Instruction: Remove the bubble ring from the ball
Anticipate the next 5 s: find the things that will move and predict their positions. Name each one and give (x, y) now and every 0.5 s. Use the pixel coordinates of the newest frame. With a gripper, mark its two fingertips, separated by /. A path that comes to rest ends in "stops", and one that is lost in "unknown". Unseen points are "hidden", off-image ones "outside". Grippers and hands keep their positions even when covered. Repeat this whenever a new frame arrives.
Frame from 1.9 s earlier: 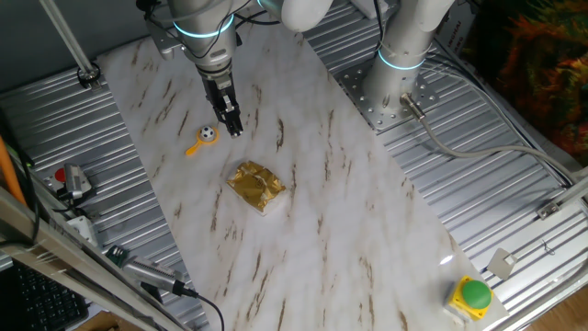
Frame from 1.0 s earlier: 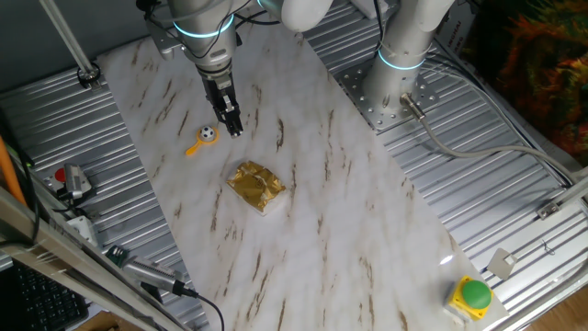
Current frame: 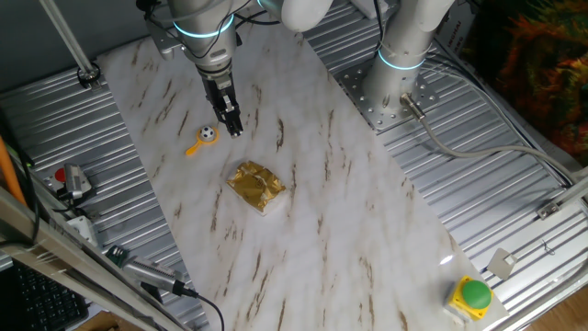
gripper: (235, 135)/(218, 106) (234, 135)/(218, 106) (232, 131)/(223, 114) (228, 124)/(227, 122) (229, 122)/(229, 122) (229, 122)/(229, 122) (229, 122)/(229, 122) (229, 122)/(229, 122) (218, 122)/(218, 122) (193, 132)/(193, 132) (183, 146)/(183, 146)

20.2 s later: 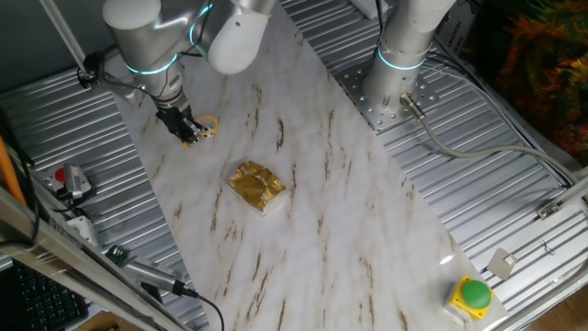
orange bubble ring: (201, 130) (201, 136) (198, 143) (215, 172) (230, 195) (246, 214) (249, 218) (248, 223) (247, 226) stops
gripper: (190, 146)/(187, 143) (187, 151)/(184, 148) (188, 160)/(184, 157) (199, 183)/(197, 179) (216, 210)/(213, 206) (230, 223)/(228, 218) (233, 228)/(231, 223) (231, 233)/(229, 228) (231, 236)/(229, 231) (231, 236)/(230, 231) (230, 240)/(228, 236)

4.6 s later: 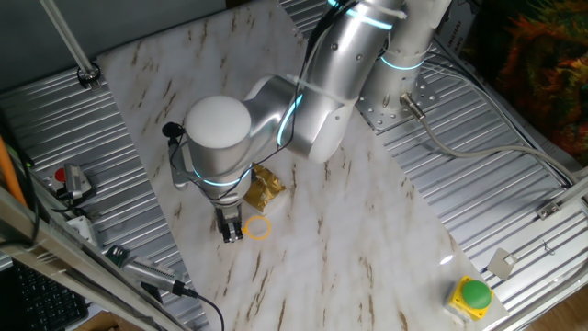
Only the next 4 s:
gripper: (231, 236)/(229, 231) (230, 240)/(229, 235) (230, 240)/(229, 235) (230, 241)/(229, 234) (231, 245)/(228, 230) (227, 240)/(222, 226) (208, 215)/(201, 202) (196, 190)/(188, 178) (196, 191)/(188, 179)

